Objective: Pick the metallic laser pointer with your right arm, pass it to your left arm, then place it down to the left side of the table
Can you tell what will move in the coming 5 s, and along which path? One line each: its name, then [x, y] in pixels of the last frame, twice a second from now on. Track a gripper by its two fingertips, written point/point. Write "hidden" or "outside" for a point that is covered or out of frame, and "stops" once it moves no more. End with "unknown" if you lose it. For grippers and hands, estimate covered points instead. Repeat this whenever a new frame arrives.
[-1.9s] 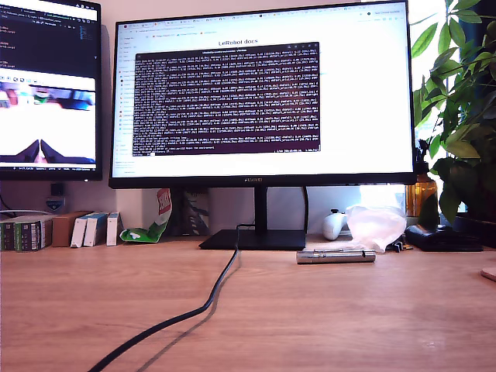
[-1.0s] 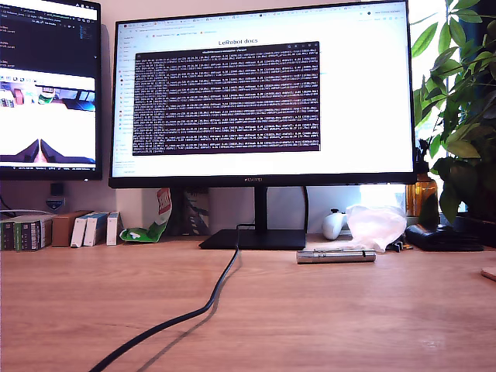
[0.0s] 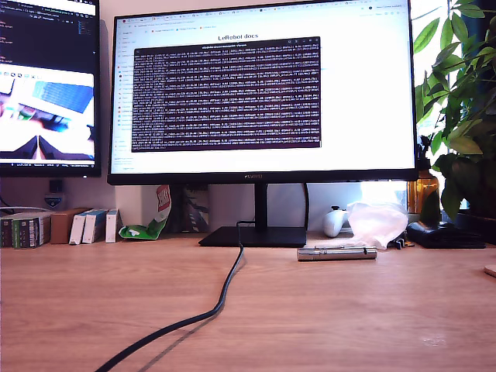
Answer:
metallic laser pointer: [337, 253] [337, 253] [337, 253] [337, 253] [337, 253] [337, 253] [337, 253] [339, 253] [337, 251] [335, 249] [253, 186]
left gripper: outside outside [21, 82]/[23, 79] [54, 110]/[59, 105] [55, 110]/[59, 104] [57, 109]/[62, 104] [57, 109]/[62, 104] [57, 109]/[62, 104] [59, 105]/[63, 100] [60, 102]/[64, 95] [88, 77]/[93, 68]
right gripper: outside outside [442, 99]/[438, 95] [375, 143]/[370, 139] [352, 185]/[347, 179] [339, 208]/[336, 196] [336, 249]/[333, 238] [339, 260]/[336, 250] [339, 257]/[337, 249] [339, 254]/[338, 248] [257, 184]/[255, 179]

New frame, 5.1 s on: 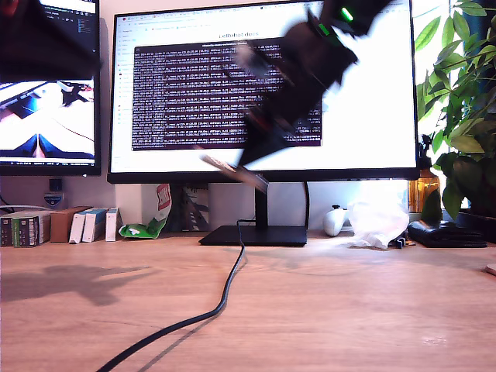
metallic laser pointer: [235, 172] [159, 63] [159, 18] [127, 6] [115, 4] [111, 14] [97, 37] [84, 72] [78, 80] [56, 130] [45, 181]
left gripper: [95, 71]/[99, 62] [105, 29]/[115, 4] [105, 5]/[110, 0] [104, 1]/[112, 0] [103, 0]/[110, 0] [101, 2]/[108, 1] [102, 11]/[103, 8] [95, 60]/[97, 57] [91, 67]/[92, 64] [70, 119]/[73, 116] [59, 175]/[66, 171]
right gripper: [239, 168]/[237, 164] [158, 65]/[161, 60] [155, 19]/[160, 15] [126, 6]/[132, 4] [118, 1]/[126, 1] [141, 14]/[151, 14] [245, 65]/[250, 62] [320, 96]/[316, 93] [398, 67]/[393, 64] [447, 44]/[442, 41] [457, 16]/[453, 13]

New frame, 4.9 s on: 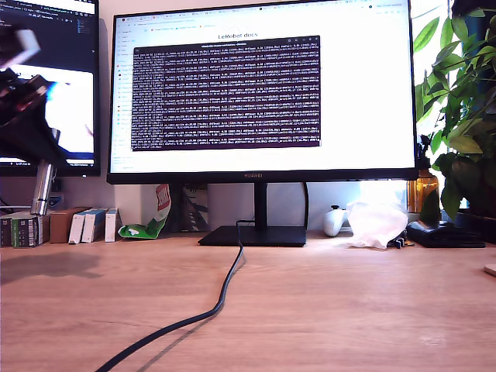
metallic laser pointer: [47, 172] [39, 218] [24, 255] [24, 268] [33, 273] stops
left gripper: [63, 166]/[67, 162] [45, 214]/[62, 208] [35, 258]/[50, 250] [21, 260]/[47, 260] [43, 257]/[61, 248] [57, 205]/[65, 201] [31, 129]/[37, 126] outside outside outside outside

